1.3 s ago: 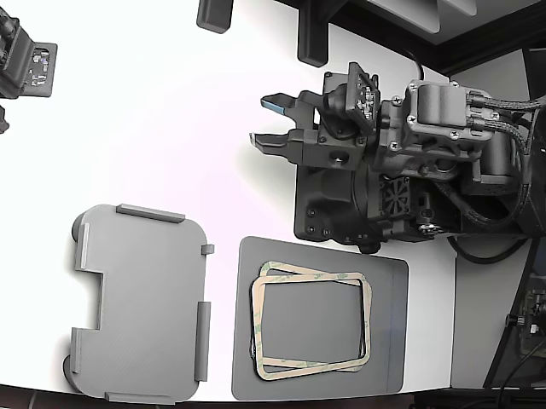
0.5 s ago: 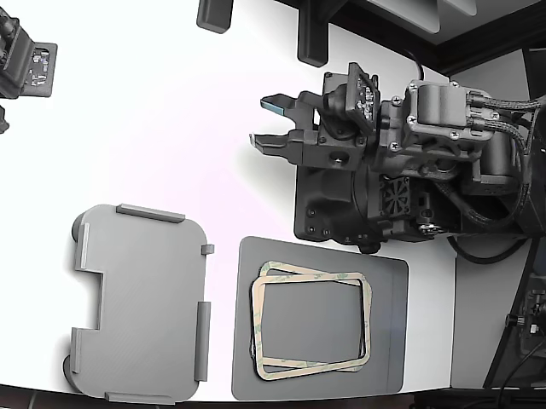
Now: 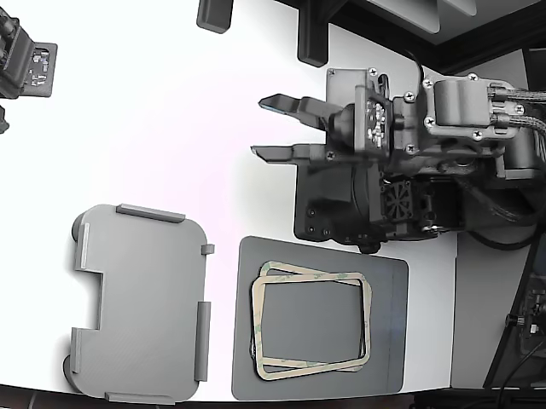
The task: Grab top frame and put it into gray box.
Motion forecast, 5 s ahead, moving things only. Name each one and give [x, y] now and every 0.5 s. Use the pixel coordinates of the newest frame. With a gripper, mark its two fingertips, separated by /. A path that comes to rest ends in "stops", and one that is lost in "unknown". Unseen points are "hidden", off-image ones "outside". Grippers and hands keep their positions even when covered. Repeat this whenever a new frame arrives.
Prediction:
tan rectangular frame: [311, 324] [311, 324] [311, 324] [311, 324] [311, 324] [311, 324] [311, 324] [311, 324] [311, 324] [311, 324] [323, 324]
black robot gripper: [259, 103]/[252, 150] [284, 182]/[282, 225] [309, 260]/[313, 300] [334, 339]/[343, 376] [341, 350]/[344, 382] [340, 356]/[343, 384] [337, 356]/[339, 382] [336, 357]/[337, 380] [334, 357]/[335, 378] [332, 359]/[334, 374] [343, 364]/[344, 374]

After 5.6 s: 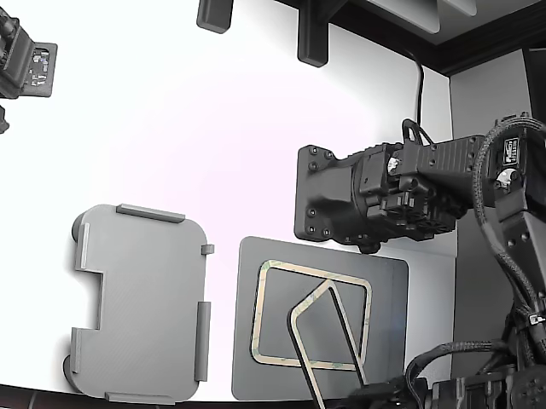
tan rectangular frame: [332, 360] [268, 384] [184, 350] [148, 320] [148, 313] [147, 307] [146, 305] stops
black robot gripper: [336, 406]/[340, 407] [266, 338]/[267, 347] [209, 290]/[209, 300] [195, 284]/[195, 292] [196, 281]/[197, 289] [195, 275]/[196, 283] [194, 272]/[195, 280] stops

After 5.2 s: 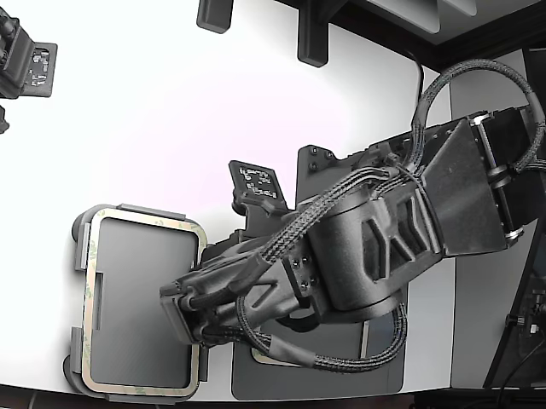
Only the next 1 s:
black robot gripper: [190, 271]/[191, 279] [190, 223]/[181, 237] [192, 125]/[168, 141]

